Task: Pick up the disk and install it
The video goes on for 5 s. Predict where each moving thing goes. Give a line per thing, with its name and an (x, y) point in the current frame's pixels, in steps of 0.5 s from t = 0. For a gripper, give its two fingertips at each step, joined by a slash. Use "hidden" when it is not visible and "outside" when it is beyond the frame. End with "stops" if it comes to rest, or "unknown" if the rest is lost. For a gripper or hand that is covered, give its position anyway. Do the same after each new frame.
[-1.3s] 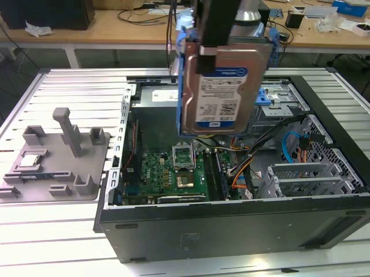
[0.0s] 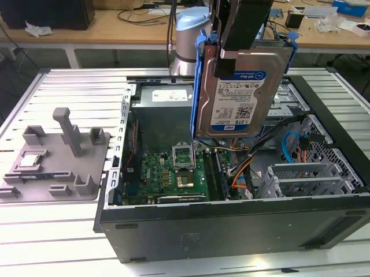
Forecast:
hard disk in blue caddy: (238, 89) (238, 89) (238, 89) (238, 89) (240, 89) (246, 90) (252, 92) (269, 95) (290, 100) (314, 106) (332, 108)
gripper: (218, 65)/(222, 76) (218, 65)/(222, 76) (218, 65)/(222, 76) (218, 65)/(222, 76) (220, 65)/(224, 77) (224, 66)/(229, 77) (232, 67)/(237, 79) (244, 69)/(250, 81) (269, 74)/(276, 87) (298, 79)/(308, 93) (317, 81)/(328, 95)

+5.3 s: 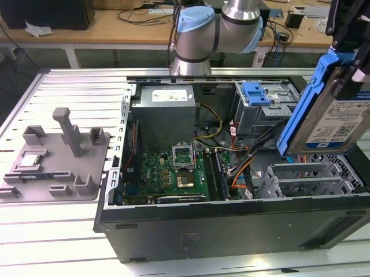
gripper: (328, 81)/(341, 95) (334, 82)/(346, 96) (334, 82)/(346, 96) (335, 82)/(348, 96) (335, 83)/(348, 97) (335, 84)/(347, 98) (335, 85)/(347, 98) (334, 85)/(346, 99) (334, 85)/(346, 99) (332, 86)/(344, 99) (331, 86)/(342, 100)

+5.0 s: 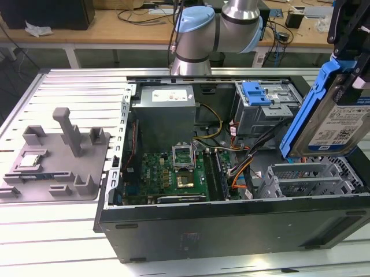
hard disk in blue caddy: (343, 113) (342, 114) (342, 115) (341, 116) (340, 118) (338, 119) (337, 121) (336, 123) (335, 126) (333, 128) (333, 129)
gripper: (331, 86)/(342, 100) (330, 88)/(342, 102) (330, 90)/(341, 103) (329, 92)/(340, 105) (328, 93)/(339, 107) (326, 95)/(337, 109) (325, 97)/(336, 111) (324, 100)/(335, 113) (323, 102)/(333, 116) (322, 104)/(332, 118) (321, 106)/(331, 119)

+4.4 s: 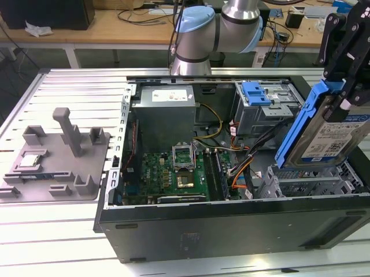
hard disk in blue caddy: (334, 128) (333, 129) (332, 130) (332, 131) (331, 132) (331, 133) (330, 134) (329, 135) (329, 137) (328, 138) (327, 140)
gripper: (322, 104)/(332, 117) (321, 105)/(331, 119) (320, 107)/(330, 121) (319, 109)/(329, 123) (319, 110)/(329, 124) (319, 111)/(329, 125) (319, 112)/(328, 126) (318, 113)/(328, 127) (317, 115)/(327, 129) (317, 116)/(326, 130) (316, 118)/(325, 132)

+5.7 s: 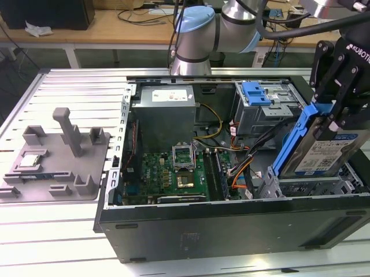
hard disk in blue caddy: (325, 144) (324, 145) (323, 147) (322, 148) (321, 150) (320, 152) (318, 154) (316, 157) (311, 165) (305, 174) (300, 182)
gripper: (313, 122)/(322, 136) (312, 125)/(321, 139) (311, 126)/(320, 140) (310, 128)/(319, 142) (310, 130)/(318, 144) (309, 132)/(317, 145) (307, 134)/(315, 148) (305, 138)/(313, 151) stops

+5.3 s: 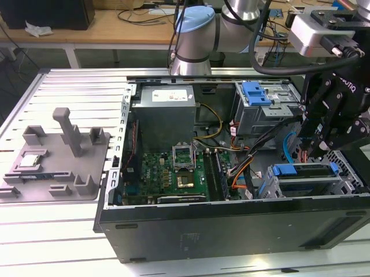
gripper: (304, 137)/(314, 154) (304, 137)/(314, 154) (303, 136)/(313, 153) (295, 123)/(305, 137) (299, 114)/(309, 126) (304, 113)/(314, 125) (307, 112)/(317, 124) (310, 111)/(319, 122) (312, 110)/(320, 121) (316, 112)/(320, 118) (319, 116)/(322, 122)

